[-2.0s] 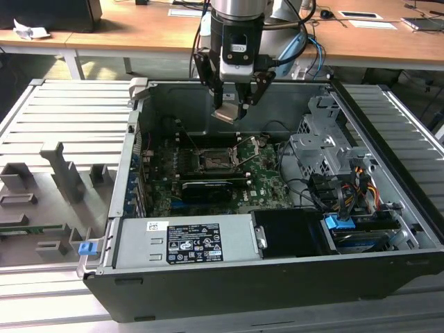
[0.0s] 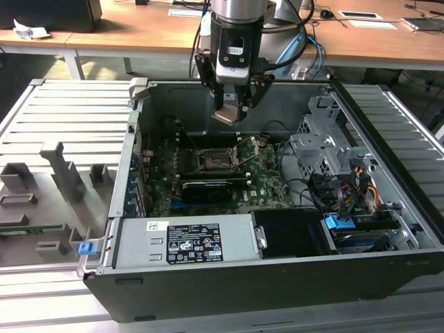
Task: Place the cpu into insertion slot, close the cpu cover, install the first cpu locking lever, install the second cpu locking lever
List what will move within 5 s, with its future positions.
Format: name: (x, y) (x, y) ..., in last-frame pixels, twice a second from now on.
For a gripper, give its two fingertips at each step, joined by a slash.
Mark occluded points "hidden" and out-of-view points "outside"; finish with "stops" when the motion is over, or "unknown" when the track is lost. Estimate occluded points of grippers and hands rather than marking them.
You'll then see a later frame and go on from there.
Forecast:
gripper: (239, 121)/(219, 112) (239, 122)/(220, 112) (239, 123)/(221, 112) (238, 123)/(221, 113) (238, 124)/(221, 113) (238, 125)/(221, 114) (238, 126)/(221, 115) (237, 128)/(221, 116) (237, 129)/(221, 117) stops

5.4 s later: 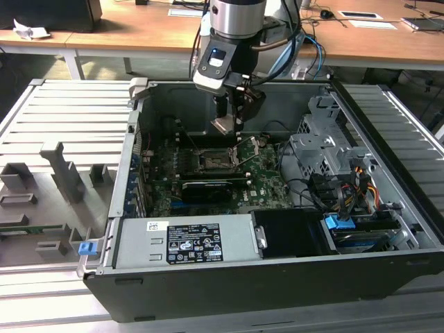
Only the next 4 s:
silver CPU chip: (227, 123) (226, 125) (226, 127) (226, 129) (225, 131) (224, 135) (223, 139) (223, 142) (222, 144)
gripper: (235, 133)/(222, 120) (235, 134)/(222, 121) (234, 136)/(223, 122) (233, 139)/(223, 125) (232, 142)/(224, 128) (231, 146)/(224, 132) (230, 150)/(224, 135) (229, 154)/(225, 139) (225, 156)/(222, 141)

